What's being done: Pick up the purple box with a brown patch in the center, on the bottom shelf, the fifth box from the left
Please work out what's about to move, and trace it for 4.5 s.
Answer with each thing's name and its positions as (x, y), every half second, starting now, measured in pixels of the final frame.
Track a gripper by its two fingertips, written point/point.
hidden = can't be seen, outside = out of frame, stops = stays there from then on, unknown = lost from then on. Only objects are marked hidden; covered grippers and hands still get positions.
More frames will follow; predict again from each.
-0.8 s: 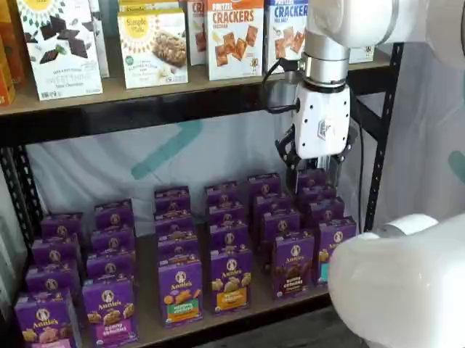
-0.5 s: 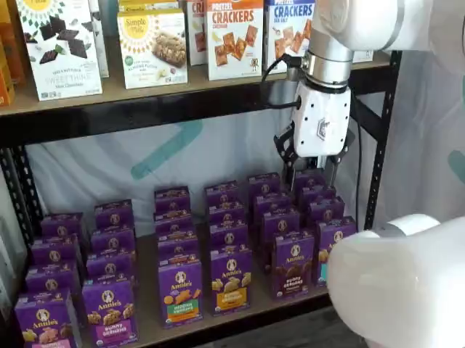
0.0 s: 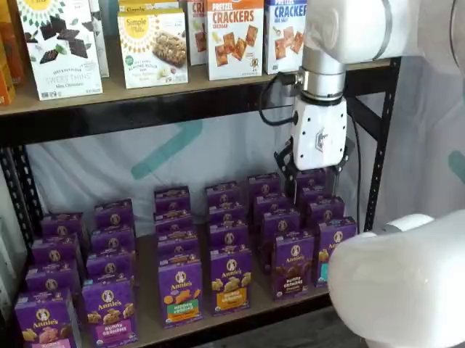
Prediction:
robot gripper: (294, 204)/(333, 198) (288, 213)/(326, 206) (284, 222)/(320, 216) (279, 231)/(314, 225) (278, 238)/(312, 232) (276, 241)/(309, 235) (277, 242)/(309, 236) (280, 243)/(311, 237) (284, 242)/(313, 236) (287, 241)/(315, 236)

